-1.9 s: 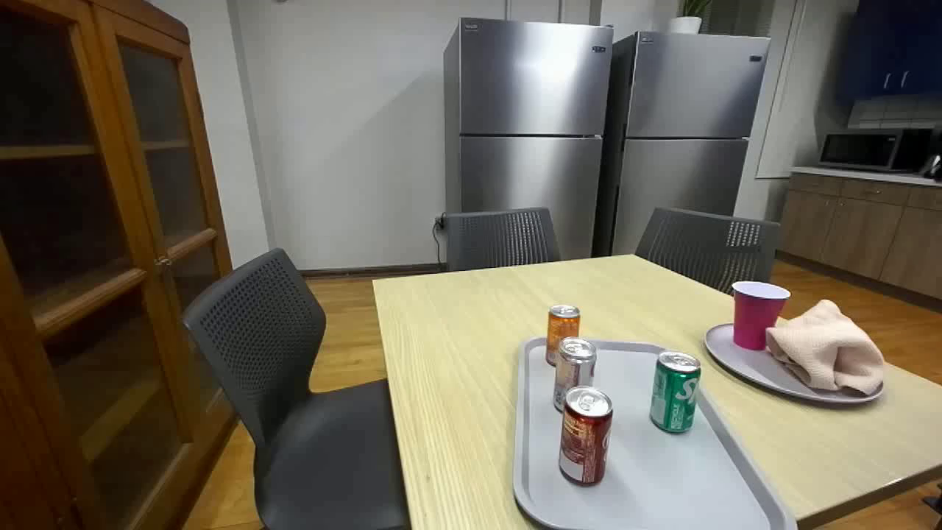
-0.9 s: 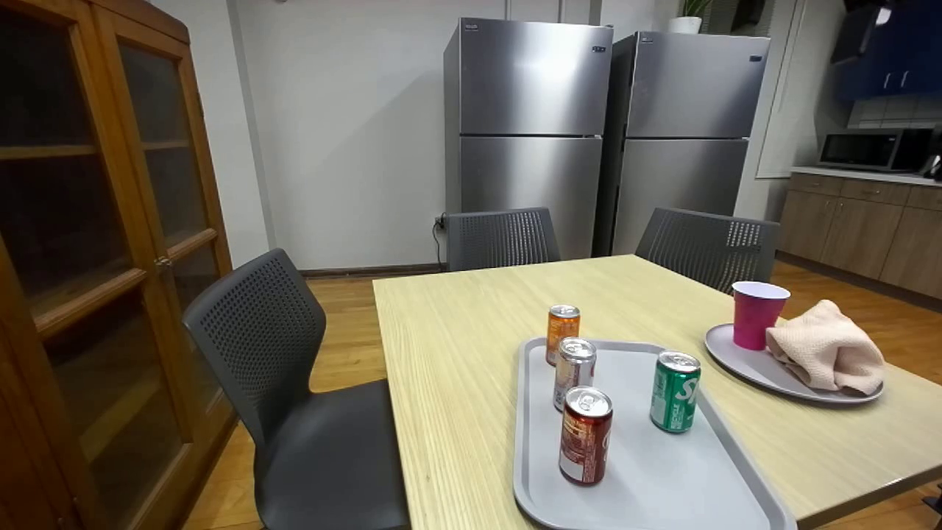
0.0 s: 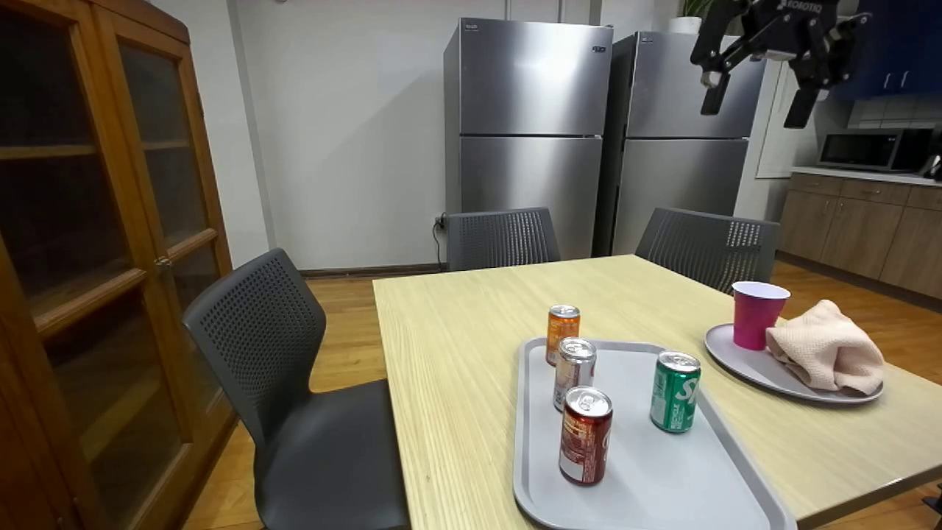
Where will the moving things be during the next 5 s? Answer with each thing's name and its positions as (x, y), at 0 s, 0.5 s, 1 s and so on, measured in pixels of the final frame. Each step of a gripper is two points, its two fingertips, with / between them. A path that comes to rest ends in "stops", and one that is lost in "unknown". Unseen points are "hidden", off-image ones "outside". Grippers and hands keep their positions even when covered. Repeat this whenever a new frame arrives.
gripper: (789, 126)/(714, 115) (779, 158)/(709, 149) (780, 189)/(713, 182) (793, 202)/(725, 200) (792, 202)/(725, 200) (790, 203)/(723, 200) (787, 215)/(725, 213) (780, 229)/(723, 229) (781, 244)/(727, 244) (780, 259)/(727, 261) (771, 270)/(720, 270)

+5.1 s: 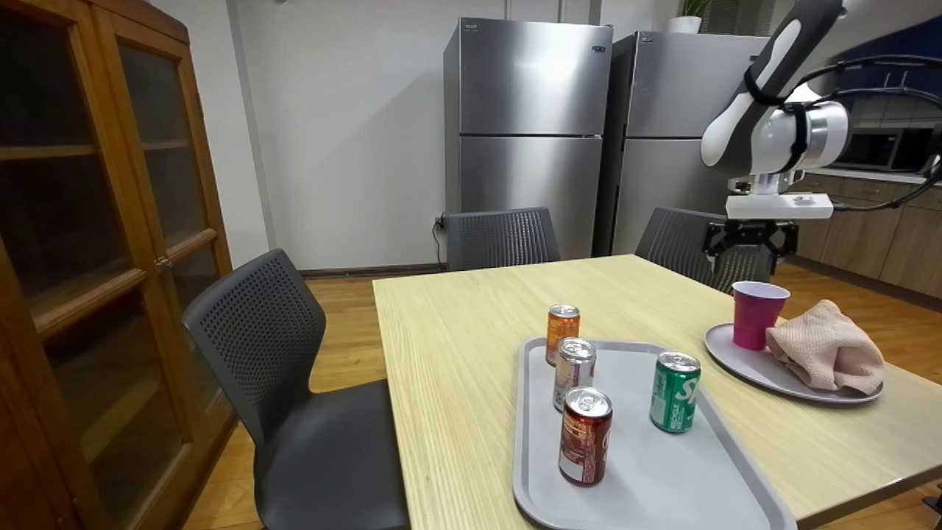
pink plastic cup: (757, 315) (757, 315) (757, 315) (757, 315) (742, 303) (727, 290) (712, 280) (694, 291) (689, 297) (683, 301) (683, 302)
gripper: (769, 273)/(718, 273) (762, 284)/(713, 285) (753, 292)/(711, 292) (741, 294)/(727, 294) (741, 283)/(739, 283) (726, 257)/(724, 257) (696, 260)/(694, 260) (680, 273)/(678, 273) (678, 278)/(673, 278) (687, 265)/(658, 265) (704, 237)/(661, 236)

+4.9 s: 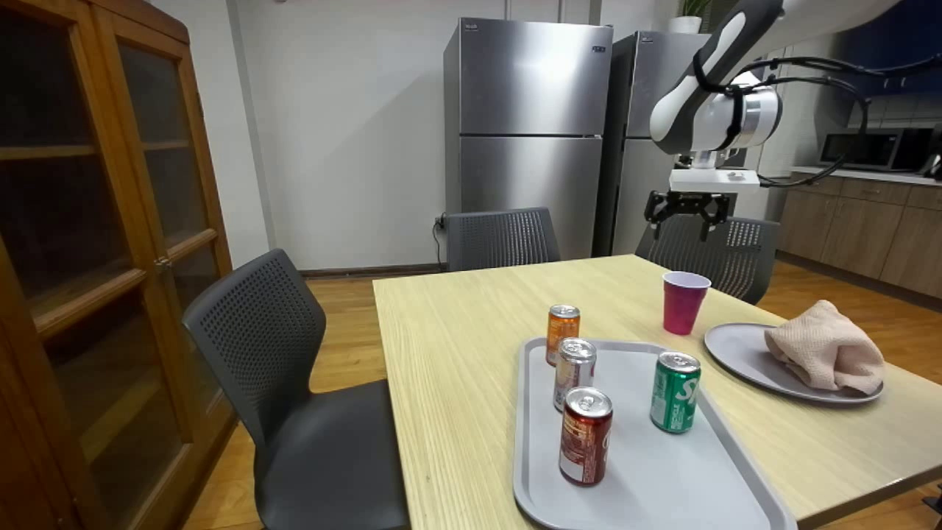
gripper: (701, 240)/(658, 240) (730, 232)/(685, 230) (772, 247)/(721, 244) (814, 272)/(757, 268) (844, 292)/(781, 286) (858, 310)/(793, 303) (860, 321)/(795, 314) (859, 334)/(795, 327) (864, 346)/(799, 339) (860, 345)/(796, 339) (856, 349)/(794, 343)

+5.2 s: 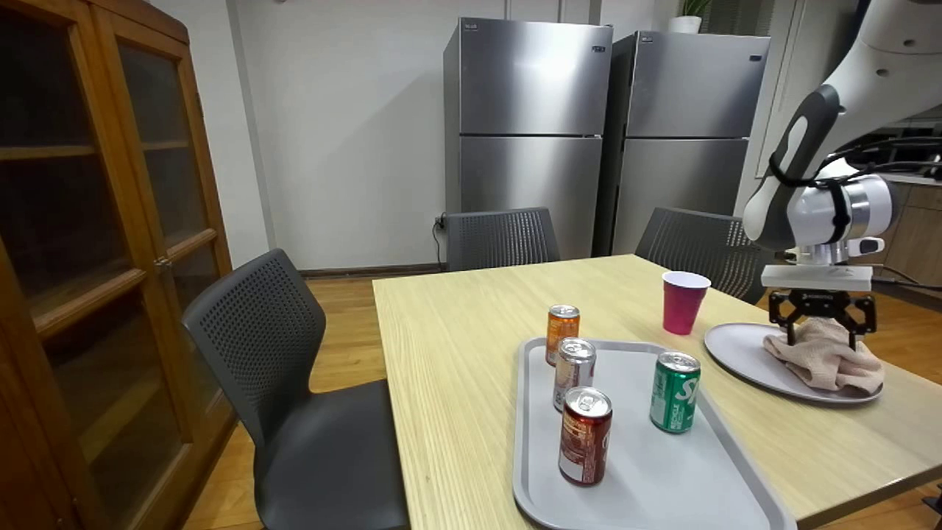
peach cloth towel: (826, 356) (827, 359) (822, 351) (807, 326) (790, 299) (774, 288) (765, 286) (756, 287) (745, 290) (735, 286) (729, 283)
gripper: (854, 351)/(795, 345) (836, 355)/(812, 352) (823, 345)/(816, 344) (813, 308)/(806, 307) (794, 279)/(787, 278) (779, 265)/(773, 264) (770, 259)/(764, 258) (761, 269)/(755, 268) (749, 271)/(744, 270) (740, 268)/(735, 267) (734, 263)/(729, 261)

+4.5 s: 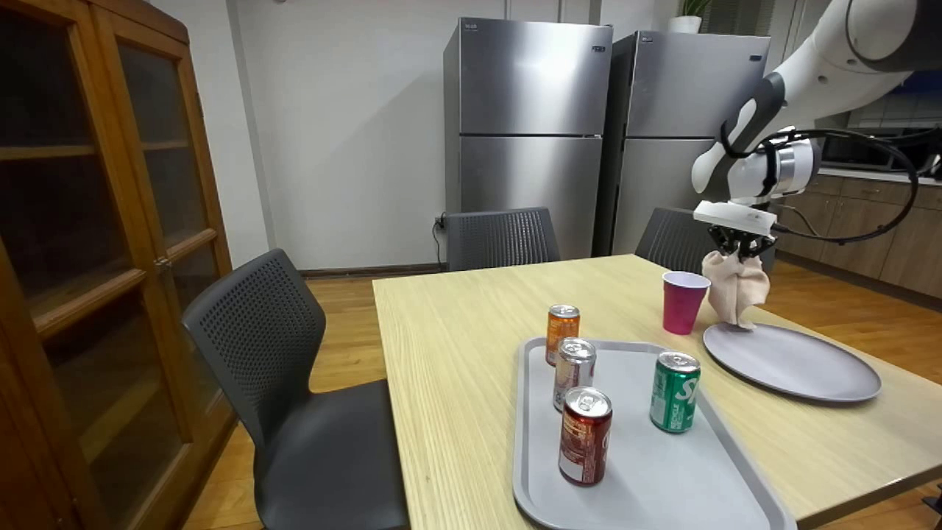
peach cloth towel: (734, 286) (729, 283) (726, 285) (724, 287) (724, 293) (723, 296) stops
gripper: (740, 268)/(735, 267) (734, 262)/(729, 261) (729, 260)/(725, 258) (730, 271)/(726, 270) (732, 279)/(727, 278) (735, 283)/(725, 281) (748, 284)/(715, 275) (750, 271)/(710, 261) (742, 245)/(700, 236) (732, 232)/(688, 225) (721, 231)/(674, 226)

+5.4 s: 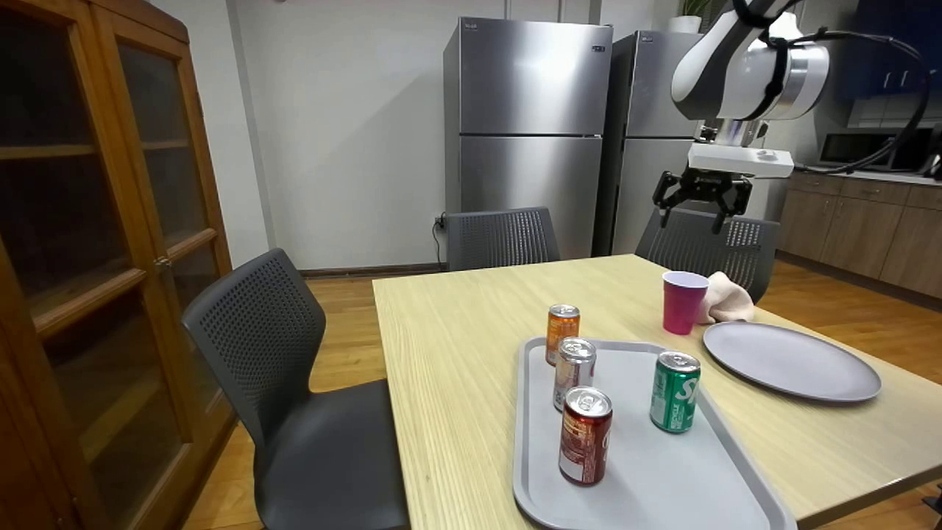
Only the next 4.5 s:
gripper: (713, 233)/(666, 228) (703, 235)/(655, 232) (682, 239)/(634, 237) (655, 247)/(608, 247) (644, 260)/(597, 261) (622, 270)/(576, 274) (611, 282)/(564, 289) (607, 295)/(560, 303) (601, 302)/(554, 310) (591, 308)/(546, 314)

